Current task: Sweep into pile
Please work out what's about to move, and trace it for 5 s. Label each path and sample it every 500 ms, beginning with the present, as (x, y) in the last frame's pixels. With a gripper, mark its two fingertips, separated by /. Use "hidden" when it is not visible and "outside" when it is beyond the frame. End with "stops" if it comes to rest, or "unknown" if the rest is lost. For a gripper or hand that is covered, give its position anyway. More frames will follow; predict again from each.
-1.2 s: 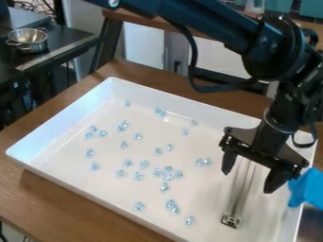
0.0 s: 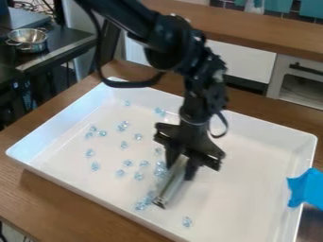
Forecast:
silver metal bar: (176, 175) (113, 148) (75, 139) (114, 150) (186, 159) (231, 211) (179, 192) (127, 173) (75, 154) (64, 157) (135, 124)
blue crystal beads: (137, 158) (107, 151) (84, 145) (83, 146) (84, 146) (83, 145) (77, 145) (71, 144) (66, 143) (58, 154) (58, 156)
white plastic tray: (174, 161) (174, 161) (173, 162) (173, 163) (173, 163) (173, 163) (172, 164) (172, 164) (172, 164) (167, 168) (166, 169)
black robot gripper: (169, 168)/(188, 180) (108, 142)/(124, 153) (69, 133)/(86, 144) (107, 144)/(127, 152) (176, 155)/(198, 158) (218, 206)/(244, 212) (167, 187)/(190, 195) (116, 167)/(137, 177) (65, 148)/(83, 160) (53, 150)/(73, 160) (128, 119)/(148, 124)

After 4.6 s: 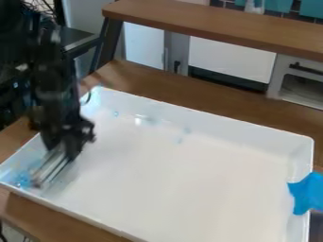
silver metal bar: (62, 158) (147, 130) (207, 161) (197, 154) (153, 141) (134, 129) (111, 121) (93, 124) (119, 128) (162, 140) (203, 168)
blue crystal beads: (57, 157) (58, 156) (58, 156) (57, 155) (57, 154) (61, 143) (60, 141) (54, 149) (51, 154) (49, 156) (49, 156)
white plastic tray: (166, 169) (166, 169) (166, 169) (165, 168) (165, 168) (168, 164) (169, 164) (165, 167) (163, 168) stops
black robot gripper: (50, 150)/(71, 160) (139, 126)/(160, 131) (198, 159)/(218, 164) (188, 151)/(208, 157) (145, 138)/(164, 144) (126, 126)/(144, 131) (103, 119)/(120, 122) (84, 121)/(102, 125) (111, 125)/(130, 128) (153, 137)/(174, 139) (194, 166)/(216, 168)

